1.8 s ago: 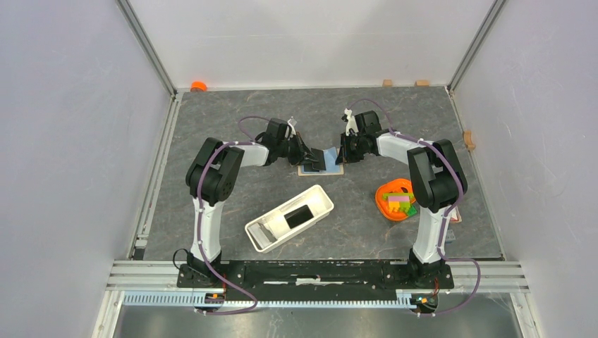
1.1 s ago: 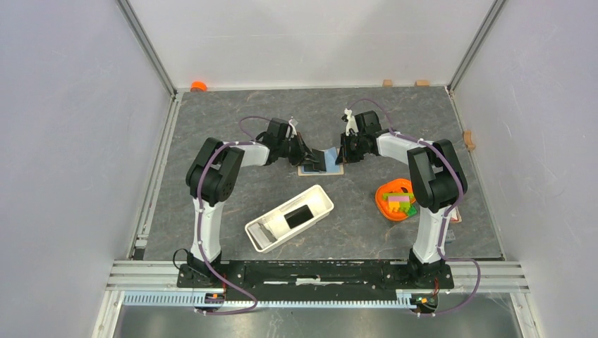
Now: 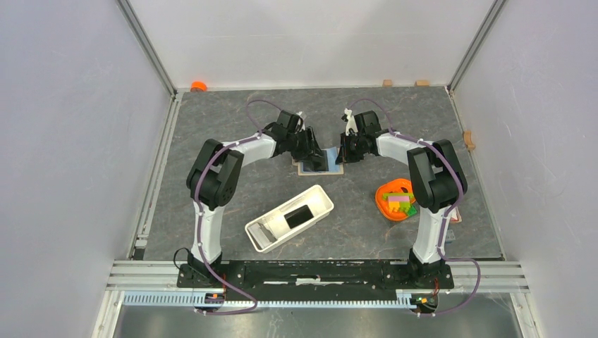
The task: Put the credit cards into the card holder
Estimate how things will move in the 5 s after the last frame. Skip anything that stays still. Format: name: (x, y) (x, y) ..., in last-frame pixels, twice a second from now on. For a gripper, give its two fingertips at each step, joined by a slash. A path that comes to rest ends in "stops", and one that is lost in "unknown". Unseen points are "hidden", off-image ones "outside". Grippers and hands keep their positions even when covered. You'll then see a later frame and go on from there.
tan card holder with blue sleeves: (320, 162) (320, 162) (320, 162) (322, 162) (330, 162) (336, 163) stops
black credit card: (320, 161) (320, 161) (322, 161) (331, 162) (339, 162) (346, 162) stops
robot's left gripper: (313, 159)/(322, 156) (308, 159)/(319, 157) (314, 160)/(325, 158) (323, 161)/(333, 159) (331, 160)/(341, 158) (339, 160)/(349, 158) (341, 161)/(353, 159) (318, 147)/(333, 146) (310, 152)/(323, 152) (312, 157)/(321, 156) (315, 159)/(320, 159)
robot's right gripper: (338, 162)/(338, 162) (336, 162)/(338, 162) (335, 160)/(346, 159) (345, 158)/(357, 158) (348, 160)/(359, 161) (354, 160)/(365, 161) (361, 158)/(367, 159) (358, 159)/(361, 160) (356, 163)/(359, 164) (355, 165)/(358, 165) (348, 163)/(350, 163)

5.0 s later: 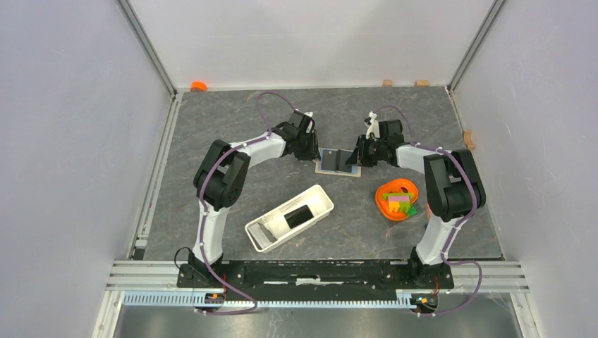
black credit card: (348, 162) (350, 162) (350, 162) (350, 162) (350, 162) (349, 162) (347, 162) (345, 162) (339, 160) (334, 160) (330, 159)
robot's right gripper: (347, 163)/(349, 163) (348, 161)/(352, 161) (356, 162)/(360, 163) (356, 162)/(359, 163) (355, 164)/(358, 164) (348, 163)/(351, 164) (347, 163)/(351, 164) (347, 164)/(351, 165) (342, 160)/(346, 161) (337, 159)/(341, 160) (334, 158)/(337, 159)

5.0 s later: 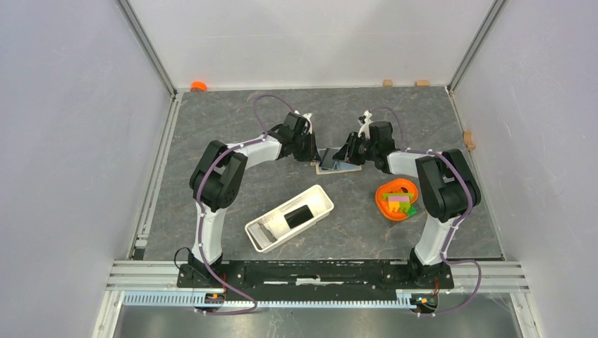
black credit card: (330, 159) (330, 159) (331, 159) (331, 159) (333, 159) (339, 157) (339, 157) (338, 158) (339, 159) stops
robot's left gripper: (319, 160)/(320, 160) (320, 161)/(321, 161) (321, 161)/(321, 161) (321, 161)/(321, 161) (321, 161)/(321, 161) (320, 160)/(320, 160) (308, 155)/(318, 155) (321, 148)/(331, 146) (328, 156)/(337, 153) (332, 155)/(341, 151) (337, 153)/(345, 149)
robot's right gripper: (334, 157)/(337, 158) (334, 158)/(337, 160) (336, 160)/(340, 162) (337, 161)/(337, 161) (342, 160)/(342, 160) (348, 155)/(348, 155) (346, 156)/(346, 156) (346, 156)/(346, 156) (345, 156)/(345, 156) (342, 158)/(344, 158) (340, 157)/(343, 158)

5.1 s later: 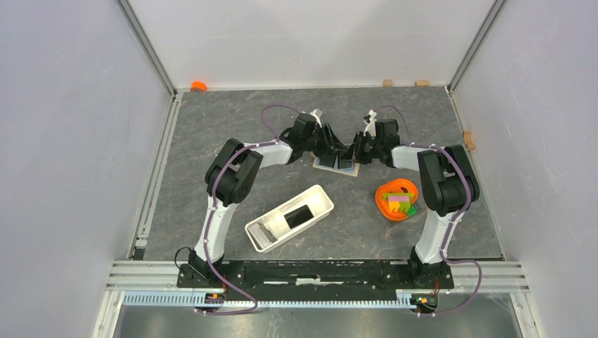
tan card holder with blue sleeves: (337, 162) (345, 157) (349, 155) stops
robot's left gripper: (339, 153)/(347, 149) (324, 149)/(336, 146) (314, 157)/(324, 154) (309, 159)/(319, 157) (286, 139)/(305, 135) (244, 156)/(268, 153) (220, 166)/(247, 163) (216, 163)/(243, 161) stops
robot's right gripper: (342, 158)/(344, 158) (350, 155)/(350, 155) (351, 149)/(355, 149) (335, 151)/(342, 151) (334, 146)/(351, 143) (309, 188)/(324, 177) (267, 234)/(284, 216) (254, 250)/(272, 230) (251, 253)/(266, 234) (251, 250)/(264, 234) (251, 257)/(269, 236)

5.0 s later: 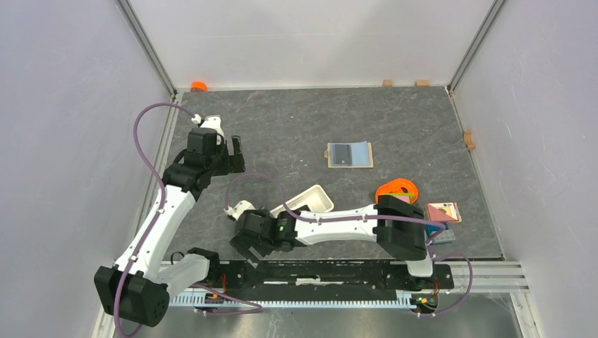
robot's left gripper: (215, 163)/(242, 160) (210, 163)/(237, 159) (210, 162)/(237, 158) (210, 162)/(237, 158) (210, 162)/(237, 158) (210, 163)/(237, 159) (212, 165)/(239, 161) (253, 175)/(270, 183) (281, 186)/(292, 199) (293, 196)/(293, 197) (284, 190)/(284, 190)
robot's right gripper: (251, 256)/(269, 235) (250, 258)/(268, 236) (250, 257)/(267, 235) (249, 252)/(263, 235) (253, 246)/(261, 235) (256, 236)/(258, 234) (268, 225)/(268, 225) (296, 199)/(296, 199) (291, 199)/(291, 199) (293, 204)/(293, 204) (298, 203)/(306, 179)

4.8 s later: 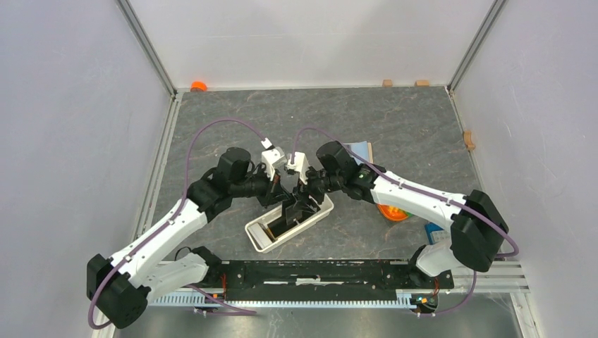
black credit card: (291, 209) (281, 192) (297, 187) (316, 168) (350, 145) (356, 146) (354, 150) (353, 153) (351, 155) (356, 154) (357, 155)
robot's left gripper: (291, 195)/(291, 195) (282, 186)/(282, 186) (294, 179)/(294, 179) (297, 166)/(312, 174) (319, 146)/(337, 146) (321, 158)/(337, 158) (324, 160)/(333, 160) (326, 161)/(327, 161) stops
robot's right gripper: (294, 207)/(297, 190) (303, 191)/(313, 170) (299, 191)/(300, 180) (316, 165)/(316, 165) (358, 139)/(358, 139) (355, 145)/(355, 145) (355, 147)/(355, 147) (353, 151)/(353, 151) (351, 153)/(351, 154) (347, 150)/(353, 152) (357, 146)/(370, 147)

